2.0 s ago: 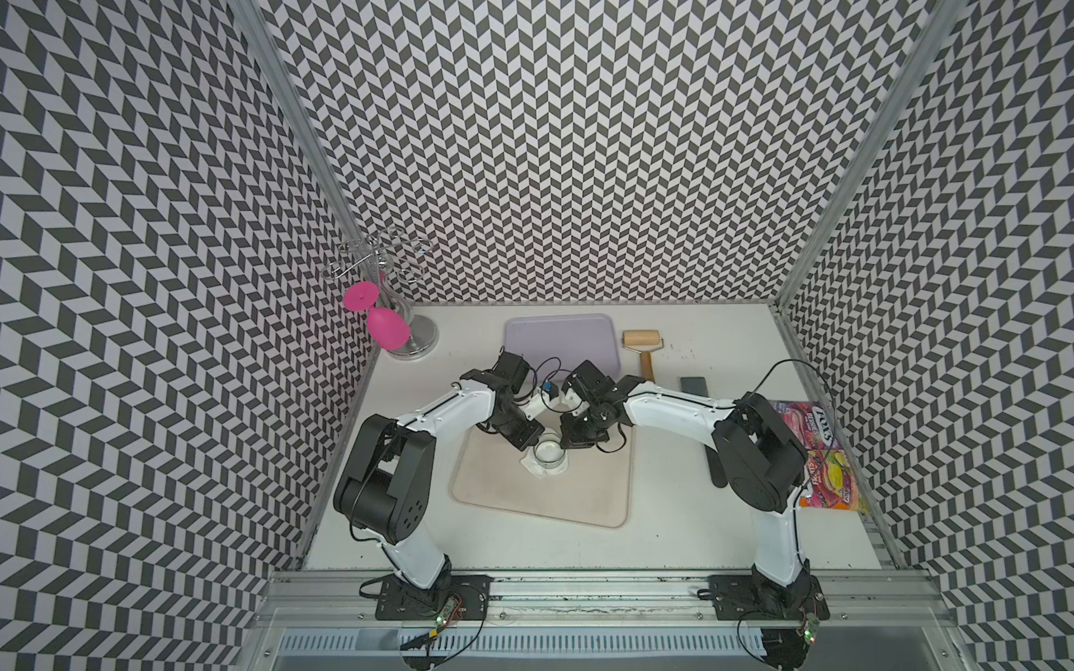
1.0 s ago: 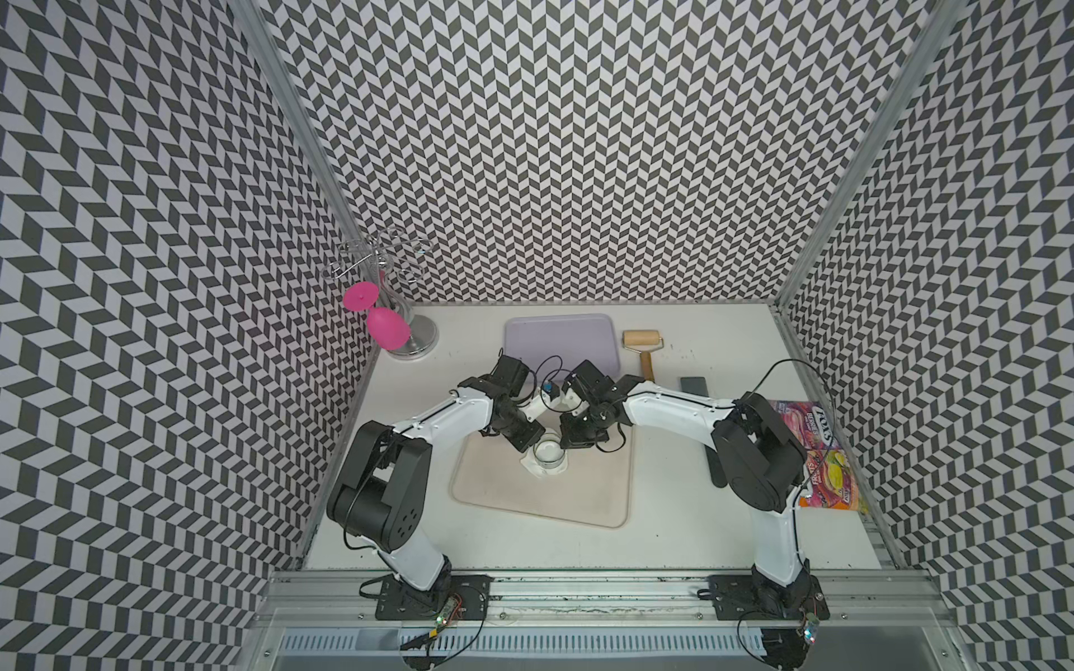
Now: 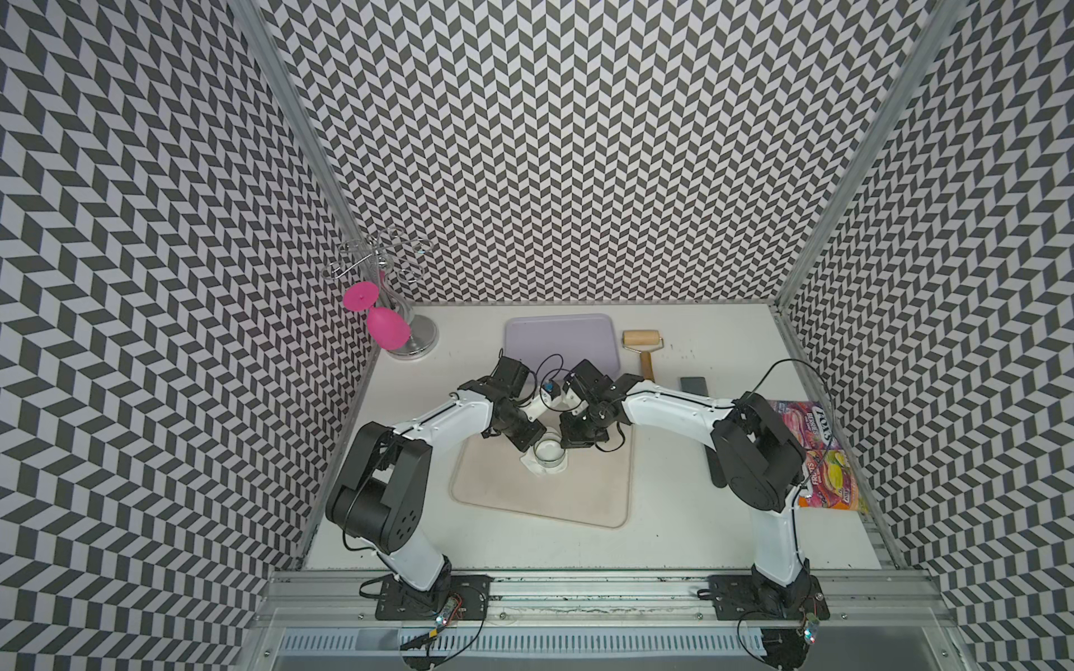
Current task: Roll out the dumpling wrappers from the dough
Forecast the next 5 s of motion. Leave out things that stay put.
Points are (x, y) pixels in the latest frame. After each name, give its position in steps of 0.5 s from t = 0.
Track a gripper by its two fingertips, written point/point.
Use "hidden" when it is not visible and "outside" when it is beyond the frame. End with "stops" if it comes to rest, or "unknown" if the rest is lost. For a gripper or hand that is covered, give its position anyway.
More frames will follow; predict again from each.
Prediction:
robot's left gripper: (538, 440)/(538, 441) (539, 436)/(539, 436) (540, 413)/(543, 416) (551, 414)/(558, 423) (549, 419)/(555, 428) (549, 419)/(555, 429) (550, 424)/(554, 435) (550, 428)/(554, 437) (550, 430)/(553, 436) (547, 430)/(550, 435) (541, 429)/(550, 440)
robot's right gripper: (564, 444)/(564, 444) (562, 436)/(568, 436) (567, 442)/(575, 441) (575, 454)/(586, 454) (563, 454)/(574, 454) (572, 458)/(582, 458) (591, 452)/(601, 453) (597, 449)/(608, 450) (598, 450)/(609, 452) (598, 451)/(608, 452) (585, 454)/(595, 455)

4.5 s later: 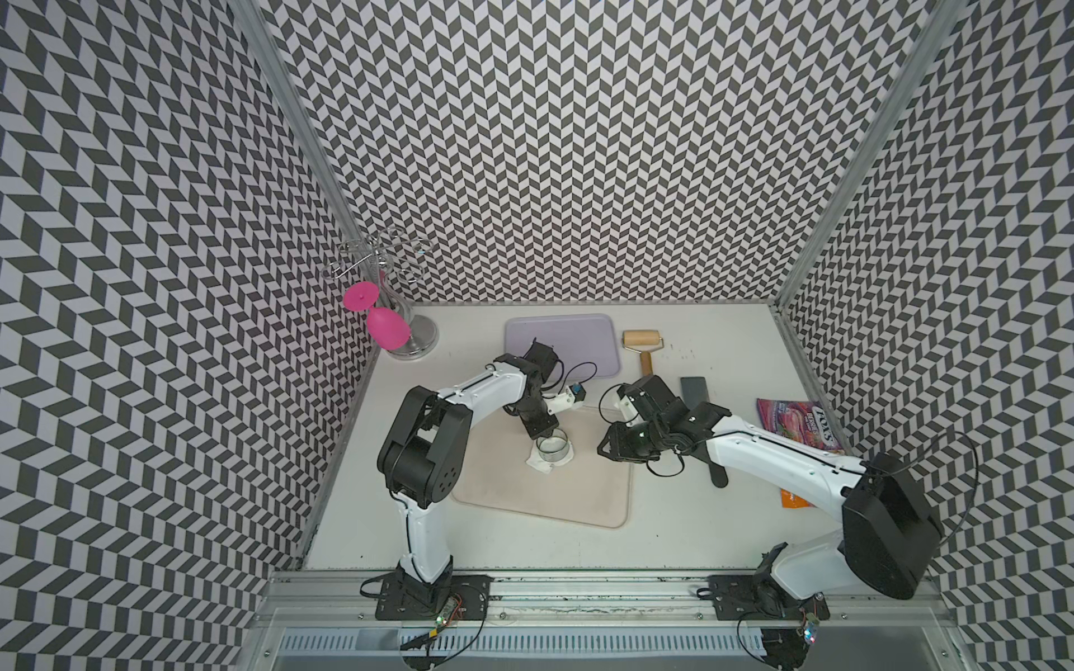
robot's right gripper: (598, 451)/(608, 452) (586, 453)/(597, 455) (566, 454)/(576, 455) (560, 451)/(570, 453) stops

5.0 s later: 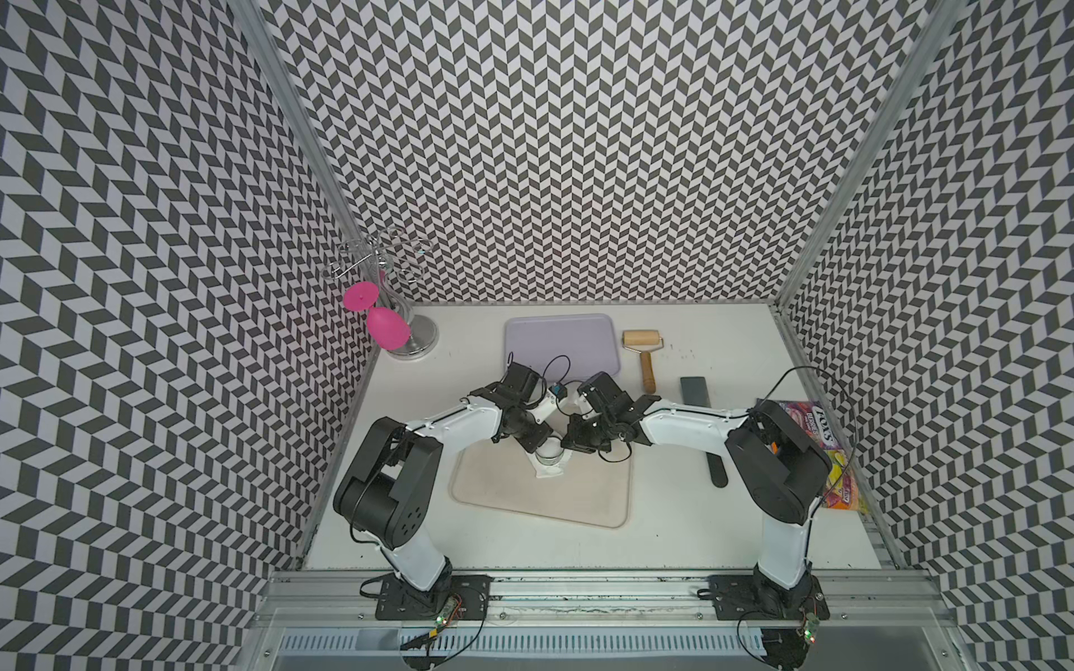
metal ring cutter: (549, 448) (552, 446) (556, 445) (557, 445) (556, 442) (551, 433) (557, 430) (578, 431) (607, 434) stops
round dough wrapper: (549, 450) (552, 448) (556, 447) (557, 446) (556, 444) (551, 435) (557, 432) (578, 433) (607, 436) stops
robot's left gripper: (541, 441)/(542, 442) (542, 433)/(547, 438) (533, 410)/(553, 428) (484, 401)/(512, 414) (482, 405)/(510, 416) stops
robot's right gripper: (567, 450)/(567, 450) (568, 441)/(568, 441) (570, 440)/(578, 440) (566, 438)/(574, 438) (569, 444)/(569, 444) (563, 433)/(564, 433) (562, 424)/(562, 424) (605, 432)/(605, 432) (620, 435)/(621, 435) stops

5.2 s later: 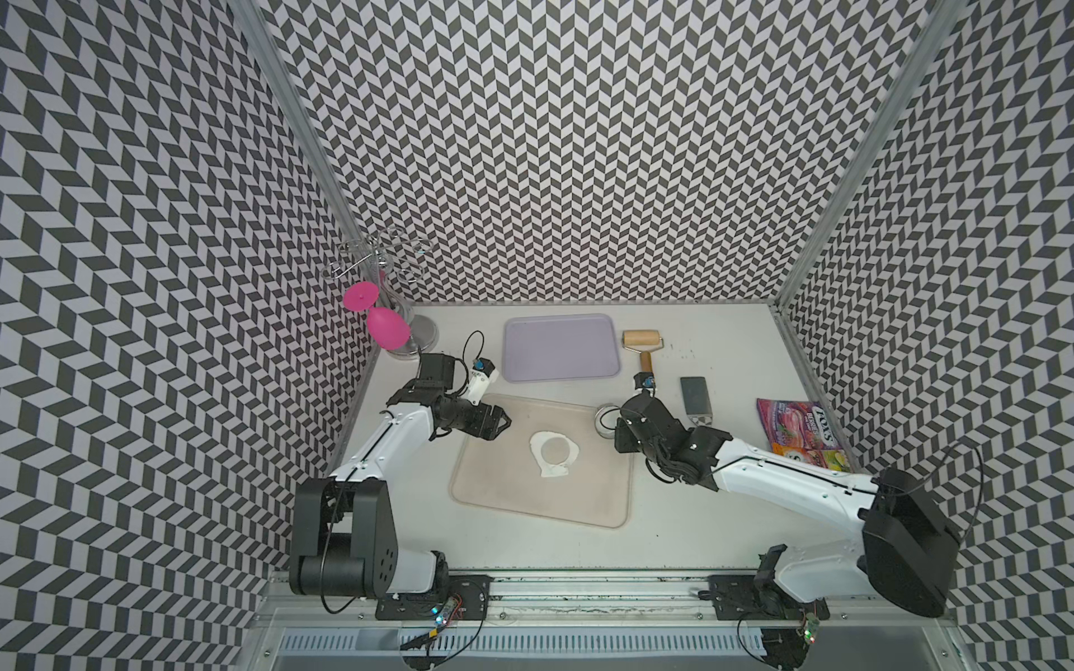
metal ring cutter: (609, 419) (606, 448) (601, 428) (601, 435) (599, 435) (596, 431) (639, 410) (650, 418) stops
round dough wrapper: (609, 423) (606, 450) (601, 429) (600, 438) (597, 444) stops
robot's left gripper: (483, 412)/(509, 422) (483, 412)/(509, 422) (483, 412)/(509, 422) (483, 412)/(510, 422) (483, 412)/(510, 422) (483, 412)/(509, 422) (483, 412)/(509, 422) (483, 412)/(509, 422) (488, 413)/(515, 427) (520, 430)/(543, 453) (522, 422)/(545, 446)
robot's right gripper: (622, 421)/(623, 421) (616, 446)/(617, 446) (614, 428)/(614, 428) (614, 451)/(614, 451) (614, 451)/(615, 451) (612, 431)/(613, 431) (665, 400)/(665, 400) (663, 425)/(667, 426) (659, 399)/(678, 404) (678, 377)/(699, 383) (680, 380)/(701, 386)

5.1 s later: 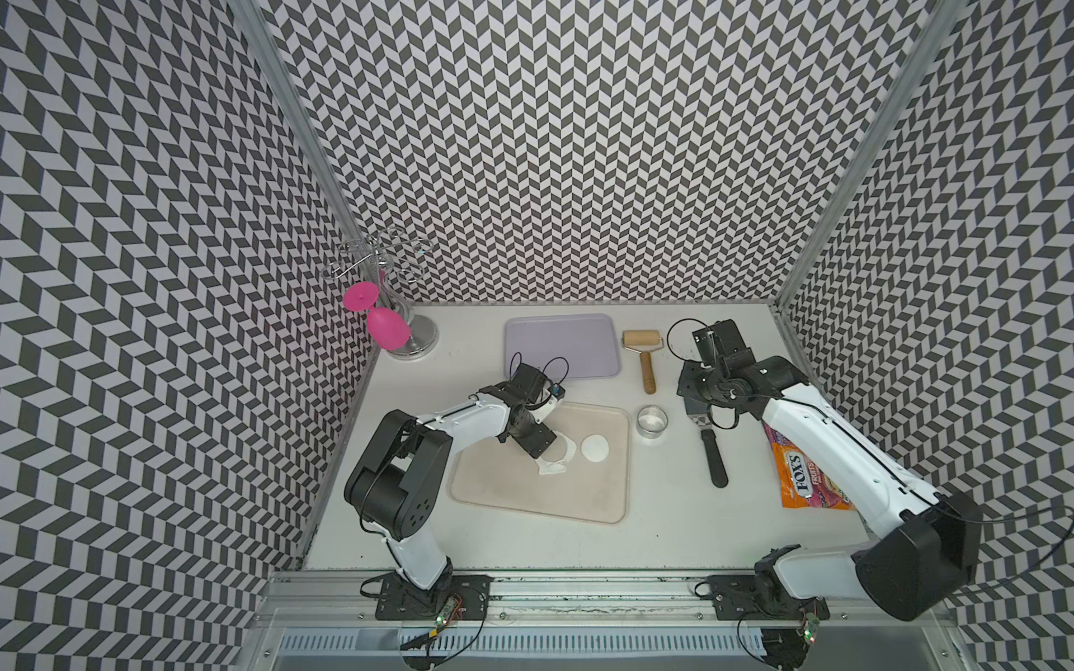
white dough sheet: (550, 451) (529, 448) (516, 449) stops
round dough wrapper: (594, 448) (576, 446) stops
beige tray: (540, 458) (524, 456) stops
black-handled metal spatula: (706, 431) (706, 431) (706, 431) (706, 431) (706, 431) (709, 428) (703, 422) (687, 419) (642, 455) (623, 497) (633, 524)
robot's left gripper: (521, 421)/(545, 445) (488, 420)/(515, 442) (468, 421)/(496, 443) (482, 382)/(513, 403) (499, 401)/(527, 419) (492, 398)/(521, 415) (456, 399)/(489, 412) (434, 413)/(468, 420) stops
robot's right gripper: (680, 380)/(701, 386) (680, 380)/(701, 386) (677, 405)/(698, 411) (711, 447)/(737, 461) (700, 454)/(726, 467) (701, 441)/(718, 449) (699, 439)/(708, 442) (680, 425)/(690, 428) (644, 468)/(654, 467) (621, 524)/(630, 519) (642, 546)/(651, 540)

